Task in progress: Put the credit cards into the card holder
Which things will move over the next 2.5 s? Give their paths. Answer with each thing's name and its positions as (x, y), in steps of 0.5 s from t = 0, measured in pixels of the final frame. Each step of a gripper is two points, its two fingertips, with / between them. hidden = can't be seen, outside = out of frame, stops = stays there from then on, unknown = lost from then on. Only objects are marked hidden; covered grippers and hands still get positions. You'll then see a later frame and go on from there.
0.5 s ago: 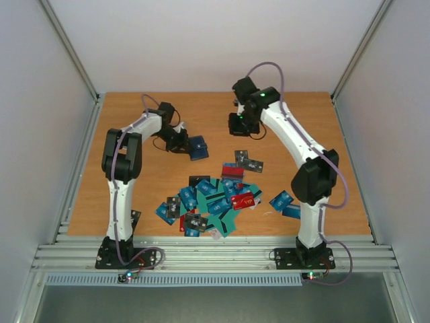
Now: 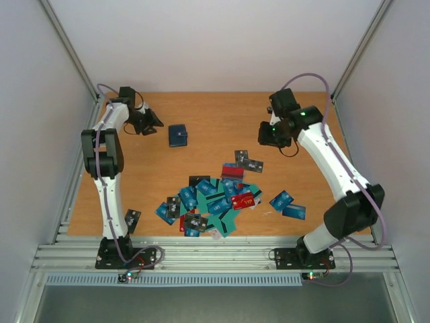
robot's left gripper: (159, 131)/(165, 125) (143, 123)/(161, 113) (128, 151)/(150, 146) (119, 162)/(144, 162) (118, 169)/(142, 167) (126, 154)/(149, 153)
robot's right gripper: (258, 142)/(266, 140) (263, 129)/(289, 120) (275, 141)/(303, 133) (277, 158)/(303, 148) (273, 171)/(294, 160) (276, 157)/(299, 149)

